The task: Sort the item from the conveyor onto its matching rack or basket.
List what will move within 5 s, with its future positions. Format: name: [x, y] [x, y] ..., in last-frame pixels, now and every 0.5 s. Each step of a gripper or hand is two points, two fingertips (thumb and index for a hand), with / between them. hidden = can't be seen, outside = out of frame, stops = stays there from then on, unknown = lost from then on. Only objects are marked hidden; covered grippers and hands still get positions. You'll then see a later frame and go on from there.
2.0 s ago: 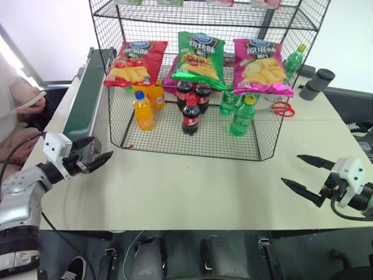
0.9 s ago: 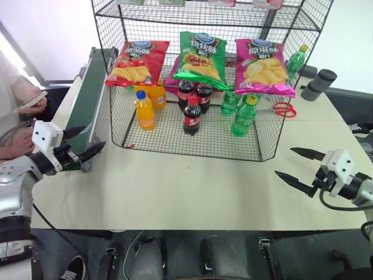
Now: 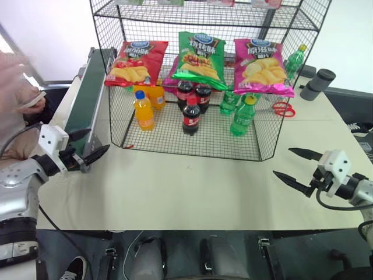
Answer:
green chip bag: [200, 61] [200, 61] [178, 73] [54, 65] [70, 32] [95, 58] [93, 61] [89, 67] [85, 74] [83, 81] [78, 90]
left gripper: [91, 129]/[110, 145] [94, 134]/[112, 150] [98, 136]/[116, 152] [103, 137]/[120, 153] [104, 139]/[121, 155] [108, 145]/[123, 162] [107, 149]/[121, 165] [99, 141]/[117, 157] [99, 142]/[117, 158] [95, 143]/[113, 160] [77, 144]/[95, 164]
right gripper: [288, 149]/[272, 171] [285, 150]/[270, 172] [285, 151]/[270, 173] [279, 152]/[265, 174] [275, 150]/[261, 172] [271, 147]/[258, 170] [267, 148]/[255, 170] [262, 145]/[250, 168] [254, 141]/[243, 165] [249, 140]/[238, 165] [228, 142]/[220, 168]
hand on the left: [23, 71]/[28, 60] [175, 45]/[193, 29] [156, 54]/[166, 51] [36, 35]/[44, 26] [58, 29]/[66, 21] [100, 62]/[110, 67] [92, 65]/[100, 66] [55, 79]/[58, 68] [33, 116]/[38, 121] [27, 135]/[33, 143] [26, 137]/[32, 145]
hand on the right: [39, 91]/[45, 100] [47, 98]/[54, 103] outside outside [40, 94]/[47, 103] [41, 100]/[47, 108] outside [40, 95]/[47, 103] [40, 93]/[47, 101] [39, 92]/[46, 100] [38, 91]/[44, 100]

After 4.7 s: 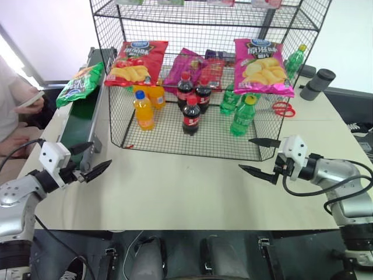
green chip bag: [80, 85] [76, 94] [73, 103] [67, 114] [59, 124] [38, 132] [31, 139] [32, 136] [32, 121] [60, 107] [82, 97]
left gripper: [94, 142]/[112, 160] [65, 146]/[83, 167] [37, 149]/[54, 174] [32, 146]/[48, 172] [32, 141]/[50, 165] [28, 142]/[44, 162] [1, 150]/[22, 163] [4, 150]/[25, 162] [12, 148]/[36, 159] [31, 139]/[53, 156] [47, 135]/[67, 156]
right gripper: [248, 140]/[238, 164] [215, 143]/[208, 170] [182, 146]/[177, 175] [176, 142]/[172, 171] [180, 139]/[175, 167] [186, 135]/[179, 162] [196, 129]/[187, 156] [194, 129]/[185, 156] [194, 130]/[185, 156] [192, 130]/[184, 157] [191, 130]/[183, 157]
hand on the left: [27, 136]/[33, 145] [26, 137]/[31, 145] [25, 138]/[29, 145] [24, 139]/[28, 146] [25, 136]/[29, 143] [21, 129]/[25, 138] [11, 146]/[16, 156] [10, 145]/[16, 154] [5, 129]/[11, 139] [21, 129]/[28, 137] [32, 128]/[40, 134]

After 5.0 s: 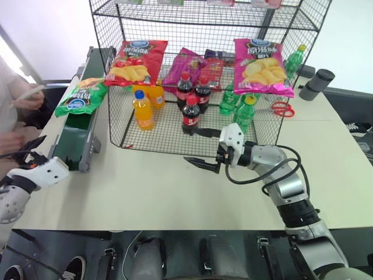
green chip bag: [82, 97] [80, 108] [78, 118] [75, 130] [74, 130] [77, 131] [103, 152] [154, 164] [165, 157] [172, 155] [175, 156]
left gripper: [47, 135]/[67, 156] [48, 134]/[67, 156] [48, 133]/[67, 156] [55, 133]/[67, 152] [62, 137]/[67, 147] [67, 143]/[68, 144] [97, 153]/[95, 150] [142, 160]/[140, 157] [151, 150]/[148, 148] [157, 145]/[154, 143] [156, 147]/[154, 145]
right gripper: [191, 130]/[183, 157] [190, 132]/[183, 160] [189, 134]/[182, 162] [188, 133]/[183, 161] [190, 132]/[184, 160] [199, 132]/[193, 159] [212, 142]/[210, 165] [215, 159]/[221, 177] [203, 159]/[212, 175] [195, 166]/[199, 181] [194, 172]/[194, 177]

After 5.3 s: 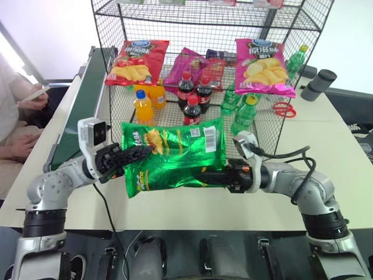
green chip bag: [175, 156] [192, 124] [200, 87] [209, 57] [208, 59] [207, 61] [204, 61] [201, 62] [201, 60] stops
left gripper: [154, 150]/[152, 146] [142, 158]/[140, 145] [148, 143]/[137, 127] [153, 129]/[132, 111] [158, 128]/[135, 111] [163, 127]/[139, 110] [166, 127]/[142, 111] [169, 129]/[145, 112] [171, 130]/[147, 113] stops
right gripper: [193, 173]/[193, 177] [207, 145]/[207, 148] [220, 98]/[220, 98] [232, 60]/[233, 58] [230, 62]/[231, 60] [227, 64]/[229, 61] [225, 62]/[228, 58] [223, 65]/[226, 62] [218, 67]/[222, 63] [214, 62]/[217, 60] [215, 58]/[218, 55]

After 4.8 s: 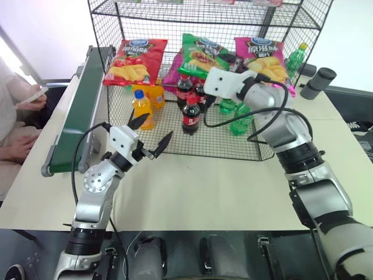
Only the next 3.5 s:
green chip bag: [203, 58] [203, 60] [200, 60] [197, 60] [196, 58] [197, 58] [197, 61] [197, 63]
left gripper: [173, 131]/[149, 113] [174, 130]/[150, 113] [174, 131]/[150, 113] [175, 131]/[151, 114] [175, 131]/[152, 113] [176, 131]/[152, 113] [169, 135]/[147, 115] [148, 155]/[132, 139]
right gripper: [217, 57]/[220, 54] [212, 58]/[215, 55] [209, 66]/[218, 57] [206, 73]/[221, 59] [205, 77]/[224, 59] [195, 80]/[211, 55] [202, 99]/[215, 75] [235, 153]/[246, 134]

